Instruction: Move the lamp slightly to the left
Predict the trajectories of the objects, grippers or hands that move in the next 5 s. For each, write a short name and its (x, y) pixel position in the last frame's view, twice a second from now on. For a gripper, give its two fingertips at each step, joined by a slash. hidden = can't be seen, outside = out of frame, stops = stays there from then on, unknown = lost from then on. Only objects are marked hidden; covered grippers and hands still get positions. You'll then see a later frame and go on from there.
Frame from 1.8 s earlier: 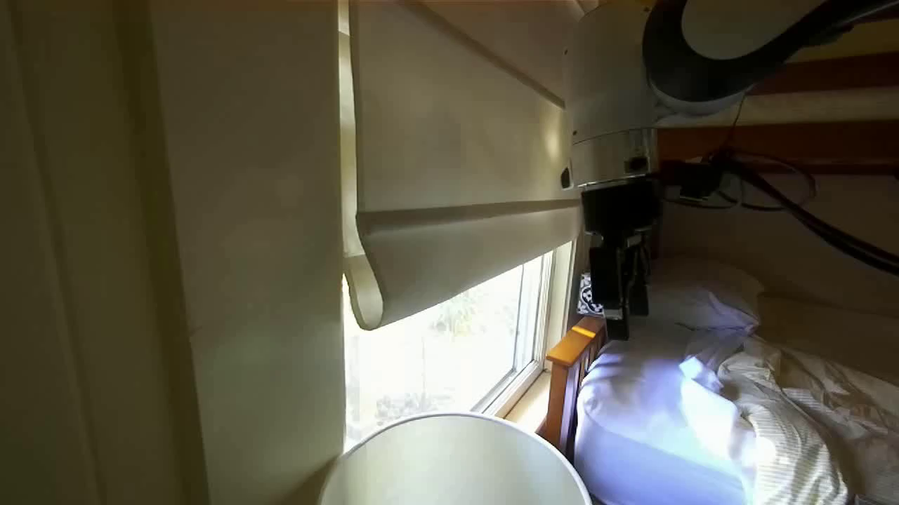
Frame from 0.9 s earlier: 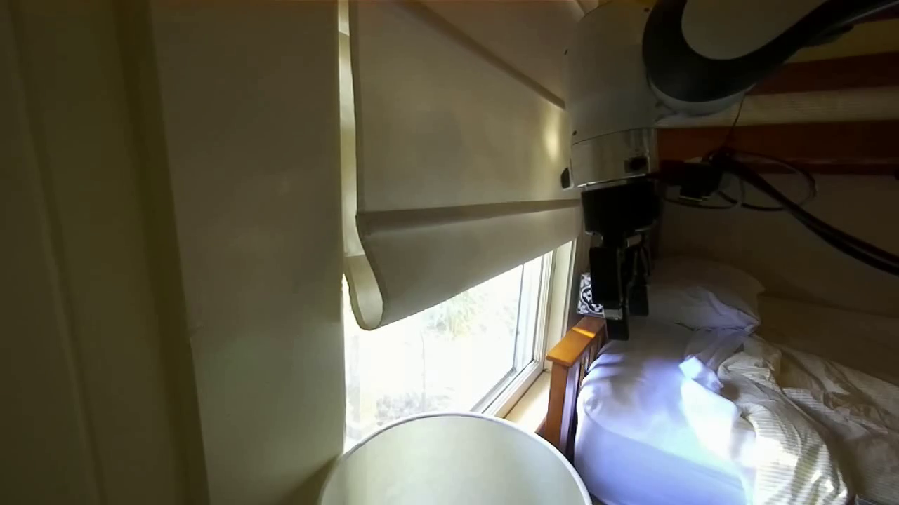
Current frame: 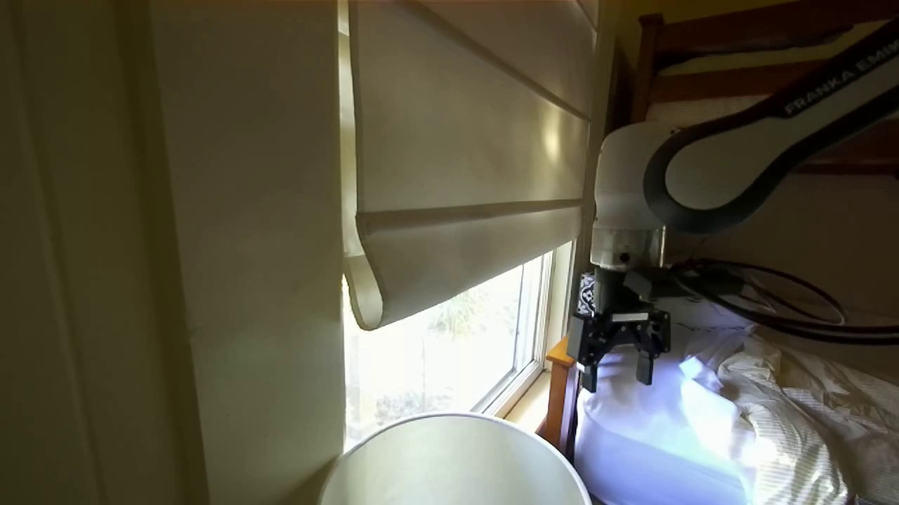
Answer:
gripper: (641, 381)/(591, 389) (637, 428)/(580, 425) (636, 431)/(579, 427) (636, 431)/(579, 427) (636, 431)/(579, 427) (636, 431)/(579, 426) (624, 454)/(569, 433) outside/(561, 498) outside outside outside

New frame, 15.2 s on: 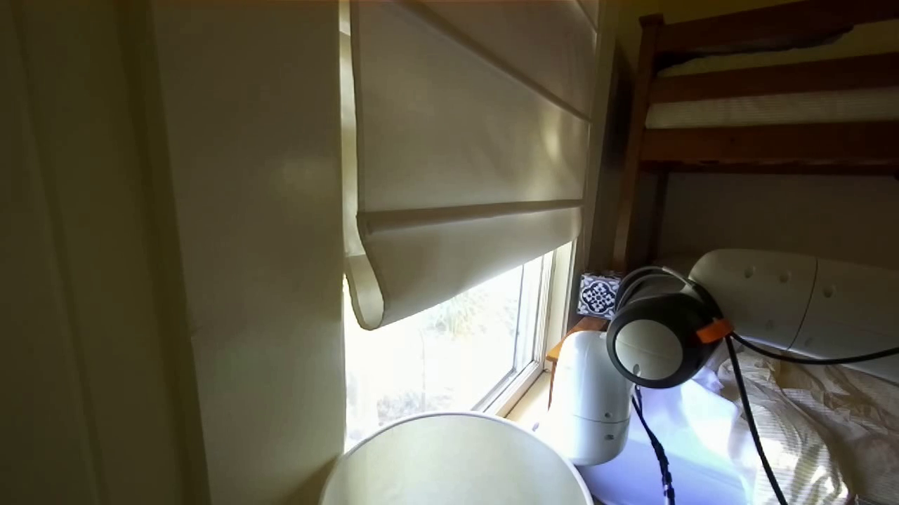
lamp with white round shade: (458, 466) (483, 464) (509, 468) stops

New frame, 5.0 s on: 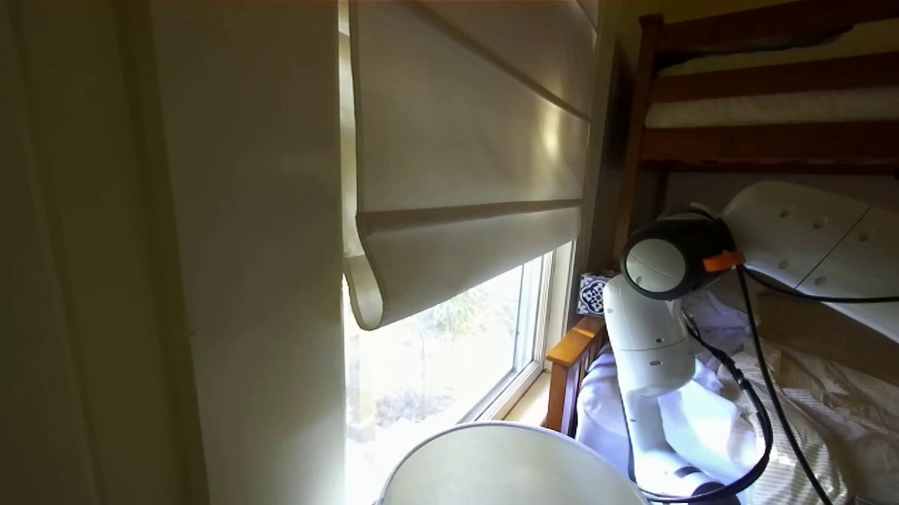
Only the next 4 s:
gripper: outside outside outside outside/(572, 490) outside/(564, 459) (544, 465)/(533, 428) (539, 414)/(531, 387) (553, 407)/(543, 379) (557, 409)/(545, 383)

